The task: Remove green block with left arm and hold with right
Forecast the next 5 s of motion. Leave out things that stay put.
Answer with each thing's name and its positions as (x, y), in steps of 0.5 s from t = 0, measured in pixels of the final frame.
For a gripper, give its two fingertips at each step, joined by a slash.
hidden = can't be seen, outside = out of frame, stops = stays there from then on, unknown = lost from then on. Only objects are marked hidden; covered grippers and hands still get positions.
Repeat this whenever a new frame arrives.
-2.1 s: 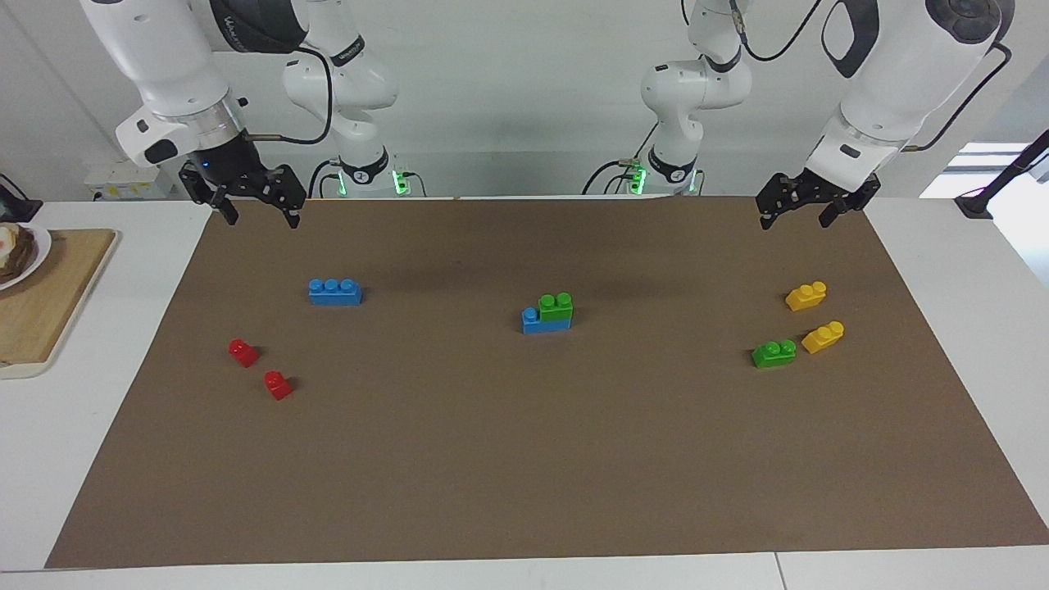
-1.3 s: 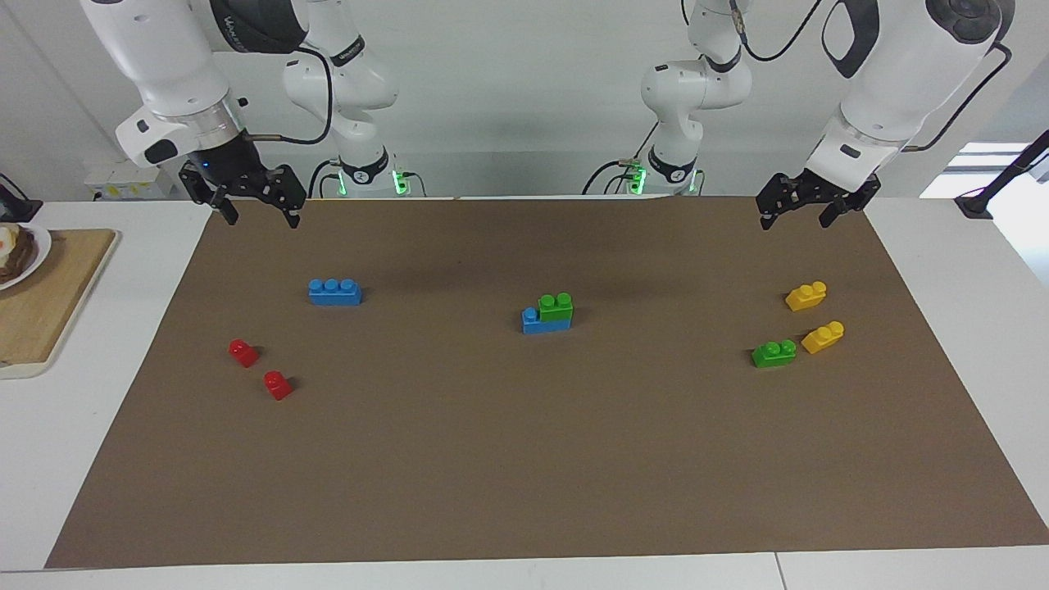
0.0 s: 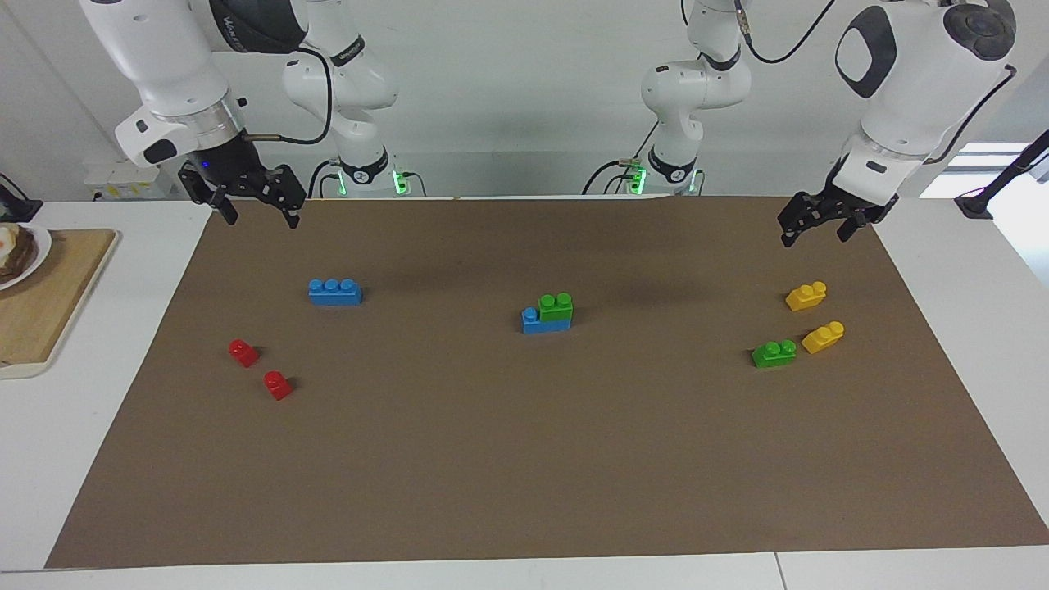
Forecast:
robot's left gripper: (790, 243)/(842, 237) (745, 252)/(790, 239) (698, 274)/(711, 240) (656, 302)/(640, 261) (615, 313)/(596, 275) (589, 309)/(566, 273) (586, 314)/(563, 278) (568, 322)/(549, 286) stops
robot's right gripper: (235, 221)/(293, 224) (237, 216)/(285, 230) (347, 218)/(357, 254) (414, 251)/(416, 294) (461, 269)/(463, 312) (488, 274)/(493, 312) (497, 279)/(503, 315) (508, 292)/(515, 327) (517, 296)/(525, 330) (520, 302)/(528, 335) (521, 305)/(529, 338)

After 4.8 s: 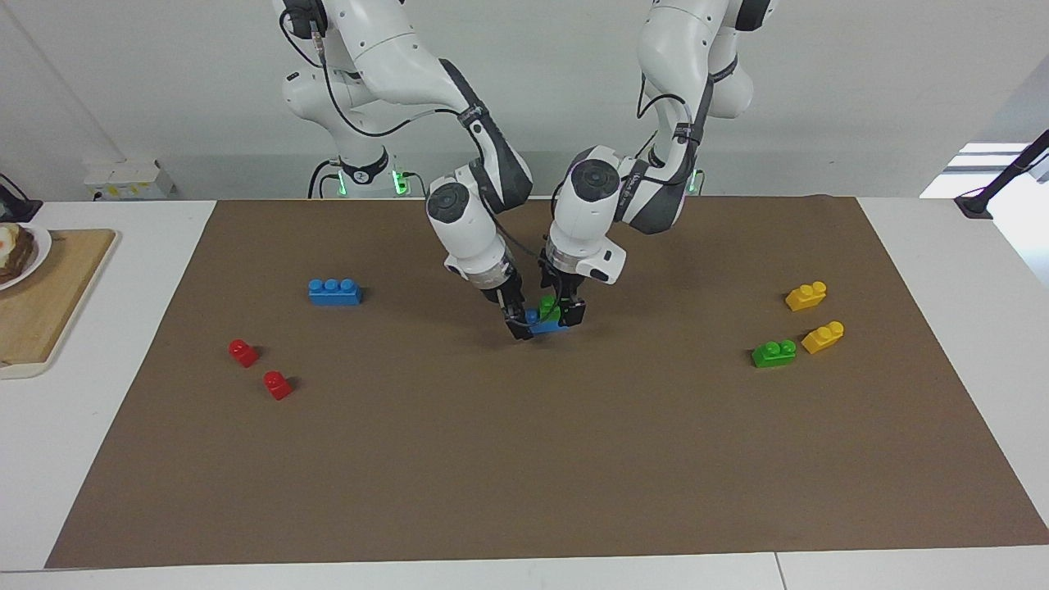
green block: (552, 308) (552, 308) (552, 306) (551, 305) (552, 305) (552, 304) (555, 296) (596, 272) (676, 258) (745, 257) (766, 269)
long blue block: (543, 321) (543, 321) (543, 321) (544, 320) (549, 320) (551, 320) (550, 320) (550, 322) (508, 331) (397, 343) (363, 341)
robot's left gripper: (563, 325)/(546, 290) (561, 325)/(544, 289) (561, 325)/(544, 289) (561, 325)/(544, 289) (560, 325)/(544, 289) (557, 322)/(547, 296) (557, 311)/(553, 297) (593, 287)/(590, 272) (678, 270)/(678, 256) (738, 267)/(746, 256) (753, 269)/(766, 266)
robot's right gripper: (521, 304)/(529, 338) (522, 306)/(530, 339) (522, 307)/(530, 339) (529, 316)/(533, 331) (533, 319)/(535, 331) (533, 321)/(534, 333) (533, 320)/(535, 333) (534, 322)/(535, 334) (496, 333)/(497, 347) (377, 346)/(377, 361) (344, 344)/(344, 358)

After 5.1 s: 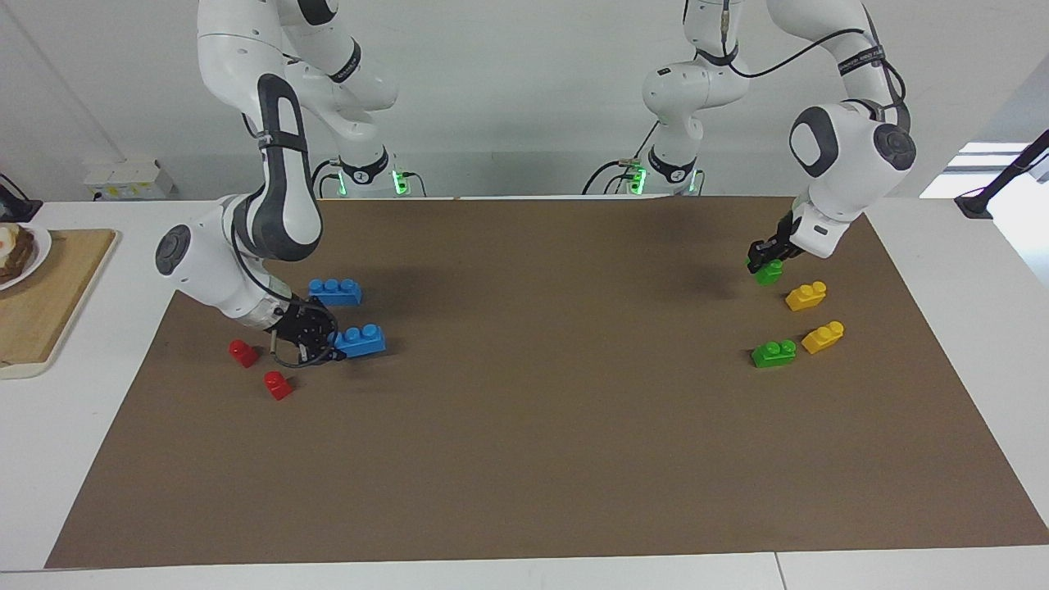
green block: (769, 270) (749, 292) (739, 298) stops
robot's left gripper: (753, 271)/(766, 268) (734, 293)/(747, 291) (726, 299)/(739, 297) (727, 298)/(741, 297) (725, 298)/(745, 296) (728, 297)/(766, 293) (754, 275)/(795, 270) (776, 253)/(821, 249) (777, 240)/(825, 237) stops
robot's right gripper: (343, 343)/(343, 358) (342, 342)/(342, 356) (336, 339)/(335, 353) (331, 342)/(330, 356) (328, 332)/(327, 362) (307, 311)/(303, 351) (264, 298)/(277, 332) (228, 245)/(278, 257) (244, 228)/(301, 231) (245, 231)/(302, 233) (236, 230)/(294, 235)

